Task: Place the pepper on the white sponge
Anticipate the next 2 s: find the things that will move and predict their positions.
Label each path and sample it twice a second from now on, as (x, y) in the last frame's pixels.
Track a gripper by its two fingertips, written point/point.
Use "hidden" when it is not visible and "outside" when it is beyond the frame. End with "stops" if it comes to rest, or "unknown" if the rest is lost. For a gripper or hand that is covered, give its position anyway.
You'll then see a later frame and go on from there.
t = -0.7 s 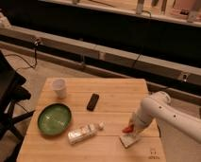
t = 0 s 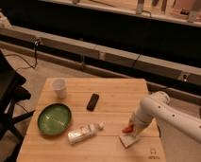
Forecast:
robot's right gripper: (133, 133)/(129, 126) (134, 134)/(129, 124) (133, 131)/(132, 129) (133, 131)/(133, 130) (137, 139)/(130, 125)

